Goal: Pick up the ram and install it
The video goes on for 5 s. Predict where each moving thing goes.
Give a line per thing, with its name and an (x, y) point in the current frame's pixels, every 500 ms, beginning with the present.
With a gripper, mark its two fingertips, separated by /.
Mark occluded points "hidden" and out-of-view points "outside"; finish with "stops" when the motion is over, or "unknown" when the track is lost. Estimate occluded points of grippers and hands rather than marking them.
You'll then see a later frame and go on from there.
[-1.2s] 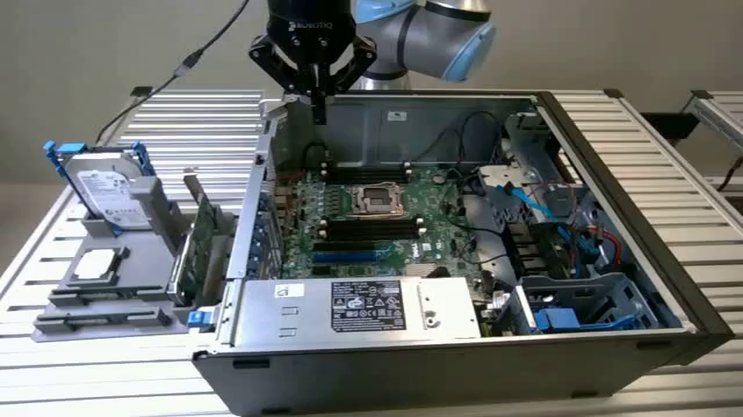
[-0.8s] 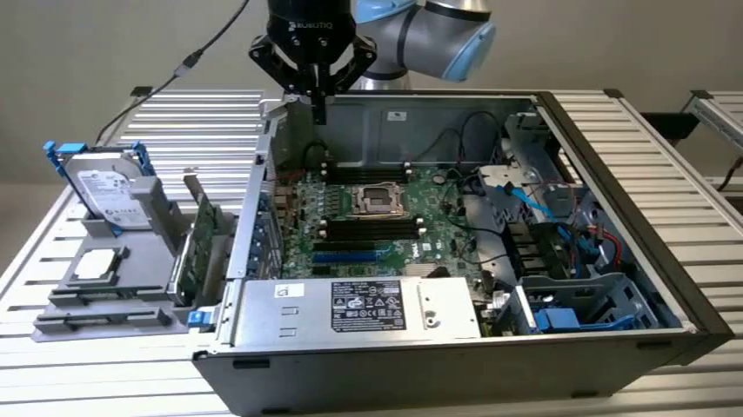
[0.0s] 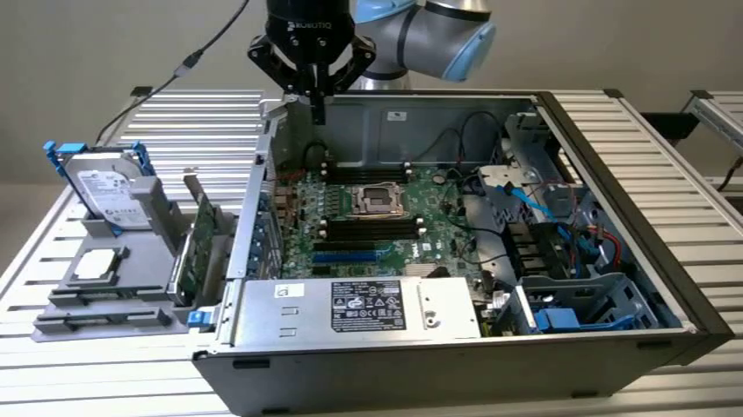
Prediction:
gripper: (319, 120)/(318, 120) (302, 124)/(302, 124) (282, 129)/(281, 129) (260, 134)/(260, 134) (239, 140)/(238, 140) (217, 146)/(216, 146) (199, 153)/(199, 153) (181, 160)/(180, 160) (163, 167)/(162, 167) (151, 172)/(150, 172) (142, 183)/(142, 183)

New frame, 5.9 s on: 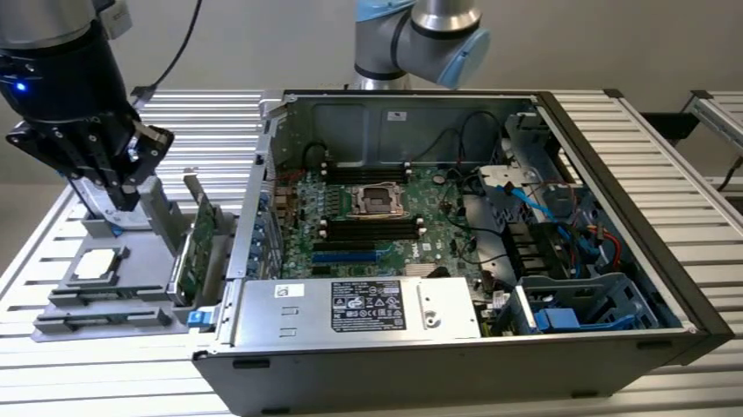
gripper: (128, 204)/(128, 204) (120, 217)/(119, 217) (111, 229)/(110, 229) (103, 234)/(103, 234) (94, 237)/(93, 237) (94, 239)/(94, 238) (94, 238)/(94, 238) (83, 232)/(83, 232) (73, 227)/(72, 227) (64, 226)/(63, 226) (61, 226)/(61, 226)

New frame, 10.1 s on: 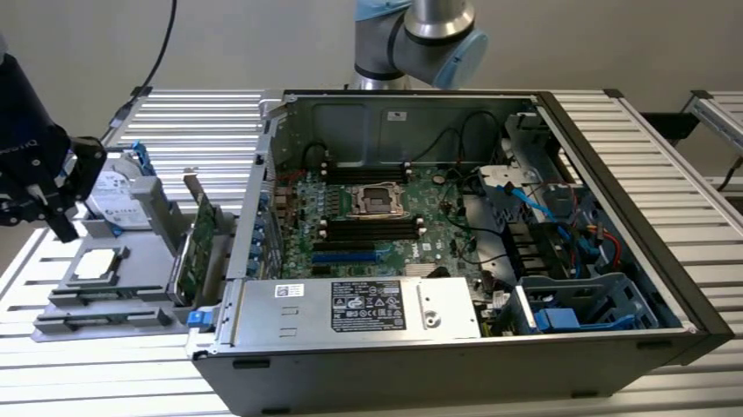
gripper: (66, 237)/(66, 237) (69, 238)/(68, 239) (71, 240)/(71, 240) (74, 242)/(73, 242) (76, 245)/(75, 245) (77, 247)/(77, 248) stops

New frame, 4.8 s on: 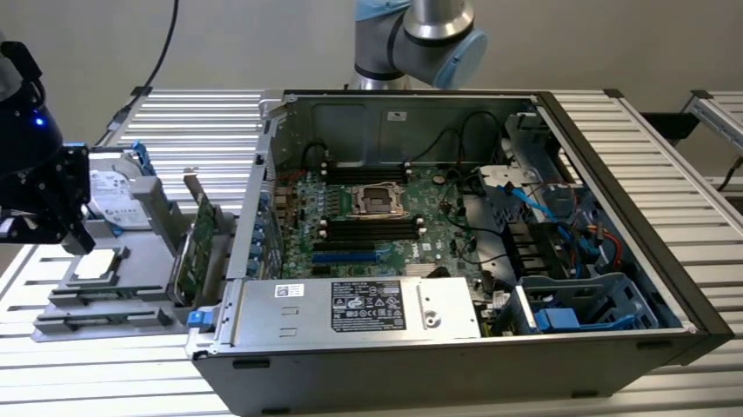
gripper: (80, 251)/(80, 252) (81, 251)/(79, 253) (85, 245)/(75, 260) (86, 248)/(74, 268) (86, 253)/(74, 273) (85, 257)/(74, 277) (83, 262)/(72, 282) (76, 268)/(66, 288) (78, 274)/(68, 294) (81, 281)/(71, 301) (85, 287)/(75, 307)

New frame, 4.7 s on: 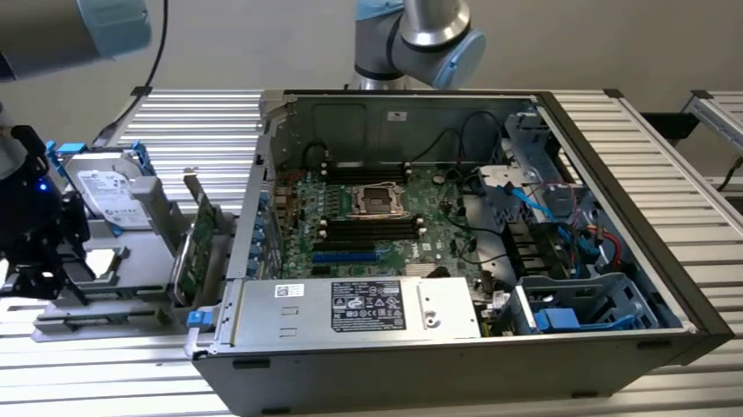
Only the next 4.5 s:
gripper: (83, 283)/(73, 303) (88, 289)/(78, 309) (96, 294)/(87, 314) (99, 299)/(90, 319) (102, 303)/(93, 323) (106, 307)/(97, 327) (109, 311)/(101, 330) stops

